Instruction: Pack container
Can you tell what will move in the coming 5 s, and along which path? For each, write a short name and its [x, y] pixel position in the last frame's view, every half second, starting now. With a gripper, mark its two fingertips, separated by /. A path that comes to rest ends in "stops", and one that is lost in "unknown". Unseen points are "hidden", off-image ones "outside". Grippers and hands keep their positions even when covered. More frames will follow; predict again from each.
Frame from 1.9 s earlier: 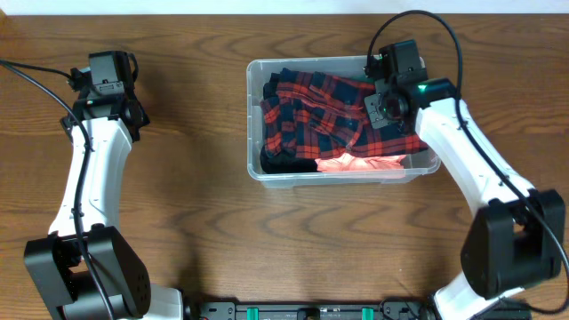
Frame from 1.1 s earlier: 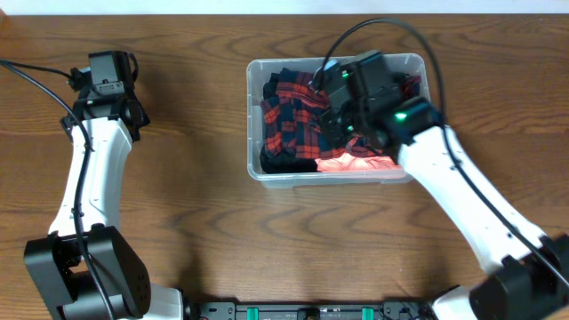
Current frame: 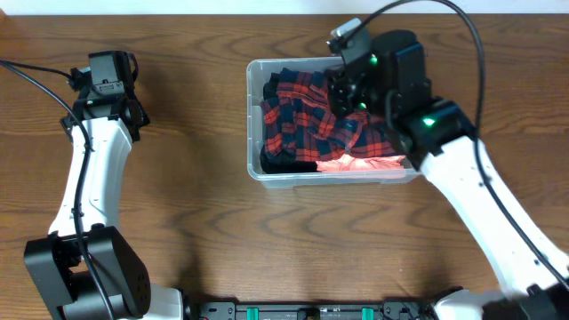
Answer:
robot's right gripper: [323, 71]/[323, 71] [305, 98]/[305, 98] [338, 65]/[345, 61] [372, 97]/[429, 66] [375, 119]/[430, 91] [394, 129]/[452, 109] [388, 163]/[438, 151] [404, 169]/[455, 162] [410, 179]/[460, 175] stops

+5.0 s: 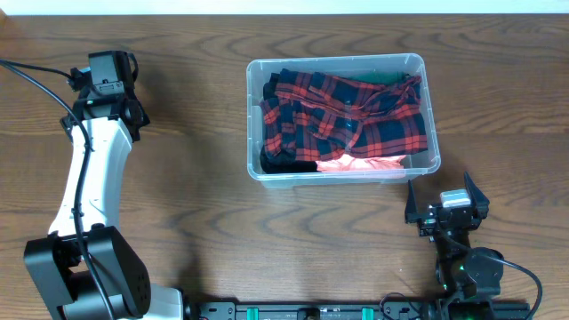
robot's left gripper: [76, 132]/[120, 116] [76, 132]/[120, 116] [76, 133]/[120, 116] [77, 135]/[122, 119] [105, 176]/[149, 158] [138, 209]/[177, 191] [147, 219]/[183, 199] [148, 220]/[184, 200] [146, 215]/[182, 196] [148, 202]/[185, 186] [147, 191]/[187, 178]

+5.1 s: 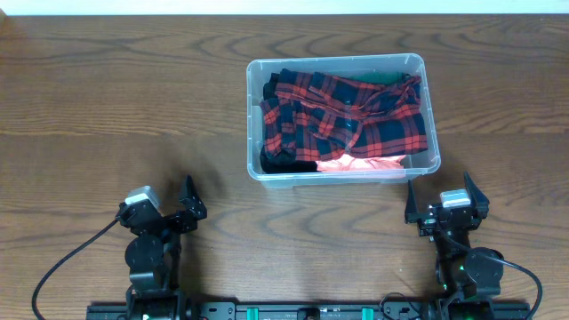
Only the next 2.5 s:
robot's left gripper: [147, 190]/[187, 178] [153, 180]/[201, 179] stops

